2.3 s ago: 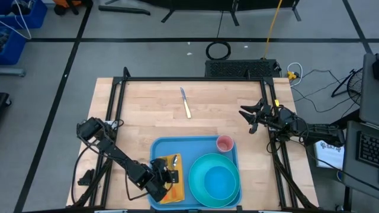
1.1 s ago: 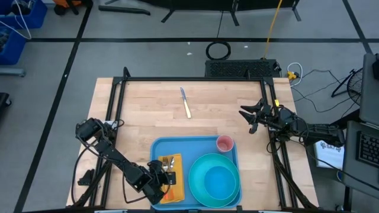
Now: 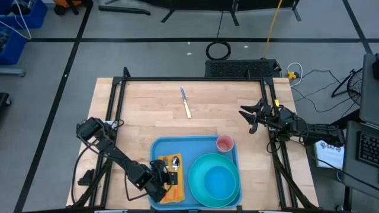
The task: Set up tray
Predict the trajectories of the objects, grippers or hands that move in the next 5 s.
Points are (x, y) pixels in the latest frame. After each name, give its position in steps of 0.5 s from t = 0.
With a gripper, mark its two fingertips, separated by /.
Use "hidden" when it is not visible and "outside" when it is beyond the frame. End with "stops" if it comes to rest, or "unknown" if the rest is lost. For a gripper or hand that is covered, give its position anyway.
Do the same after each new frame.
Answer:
robot's left gripper: (173, 177)/(176, 177) (176, 175)/(179, 176) (177, 174)/(178, 174) (175, 175)/(175, 175) (173, 175)/(173, 175) (173, 173)/(173, 173) (171, 173)/(171, 173) (170, 176)/(170, 176) (169, 177)/(171, 177) (176, 166)/(179, 167) (184, 122)/(188, 123)

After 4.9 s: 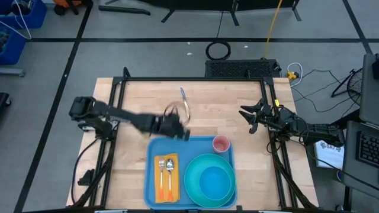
cream-handled knife: (186, 103) (186, 103) (186, 103) (186, 103) (186, 103) (186, 103) (187, 103) (185, 103) (190, 107) (196, 115) (195, 111)
robot's left gripper: (182, 132)/(186, 133) (184, 106)/(187, 105) (182, 107)/(185, 108) (189, 107)/(191, 107) (188, 106)/(194, 107) (184, 112)/(189, 112) (186, 112)/(191, 112) (183, 114)/(186, 115) (186, 118)/(186, 118) (188, 123)/(188, 123) (189, 115)/(195, 117)

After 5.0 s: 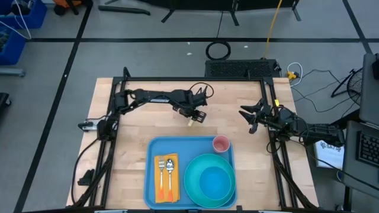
cream-handled knife: (195, 111) (196, 111) (196, 111) (198, 108) (189, 142) (182, 170) (179, 178) (177, 179) (175, 179) (173, 177) (172, 176)
robot's left gripper: (189, 115)/(195, 117) (191, 117)/(196, 120) (190, 118)/(192, 118) (191, 114)/(192, 115) (188, 149)/(190, 150) (185, 185)/(187, 185) (178, 191)/(180, 191) (177, 191)/(179, 192) (175, 193)/(177, 193) (173, 191)/(175, 191) (172, 187)/(174, 187)

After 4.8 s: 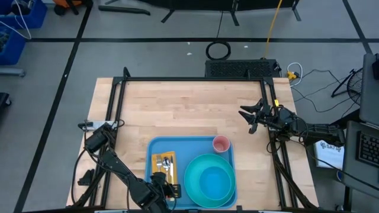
robot's left gripper: (172, 187)/(174, 187) (174, 185)/(175, 185) (175, 186)/(177, 185) (173, 185)/(175, 185) (172, 185)/(174, 184) (170, 185)/(177, 185) (169, 187)/(177, 187) (167, 184)/(175, 184) (164, 163)/(171, 166) (138, 107)/(145, 114) (129, 103)/(134, 107)

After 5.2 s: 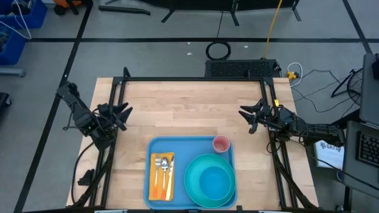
robot's left gripper: (129, 103)/(133, 108) (138, 124)/(140, 131) (148, 134)/(146, 142) (155, 120)/(155, 127) (152, 113)/(153, 120) (149, 113)/(150, 119) stops

